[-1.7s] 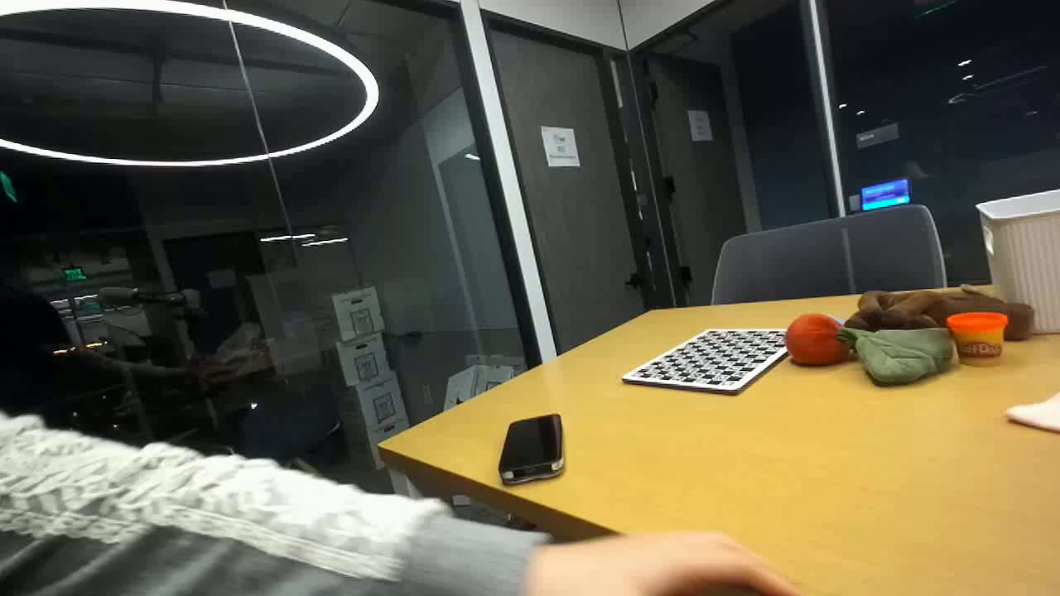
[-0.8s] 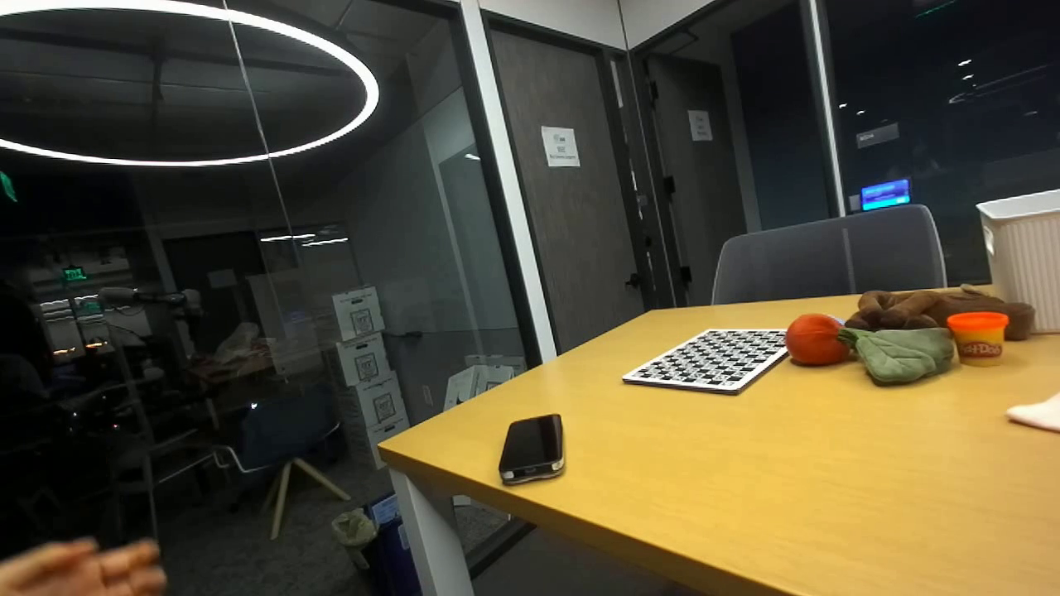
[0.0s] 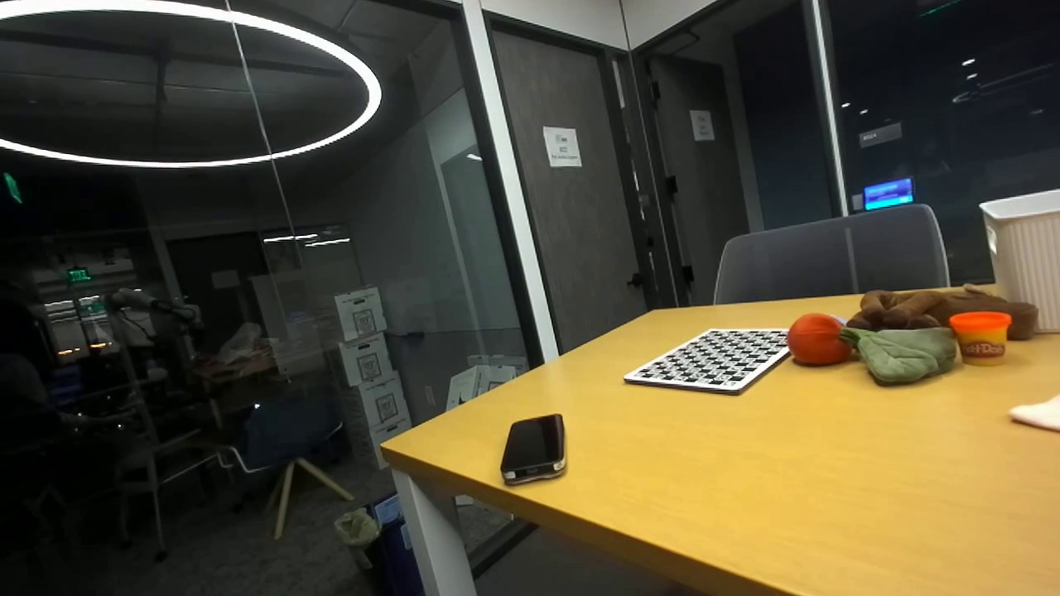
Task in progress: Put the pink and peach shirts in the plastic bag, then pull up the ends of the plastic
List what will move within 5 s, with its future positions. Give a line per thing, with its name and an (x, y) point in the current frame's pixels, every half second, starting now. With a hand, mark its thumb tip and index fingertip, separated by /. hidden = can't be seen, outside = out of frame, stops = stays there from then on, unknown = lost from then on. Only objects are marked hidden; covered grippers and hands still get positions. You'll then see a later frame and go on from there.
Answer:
human hand: outside outside outside outside outside outside outside outside outside (50, 589)/(113, 565) (47, 570)/(126, 540)

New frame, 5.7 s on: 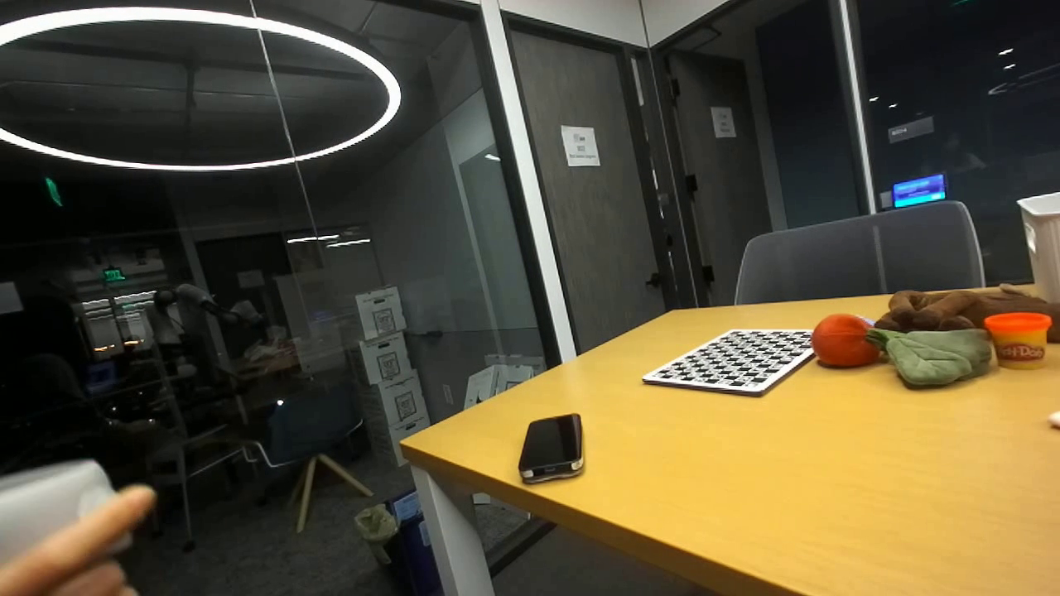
white handheld controller: (53, 520) hidden hidden hidden (43, 572) (110, 586) hidden hidden (70, 434) hidden hidden
human hand: (41, 533)/(151, 495) outside (0, 406)/(15, 376) outside (39, 585)/(99, 565) (115, 592)/(173, 582) outside outside (50, 372)/(128, 358) outside outside

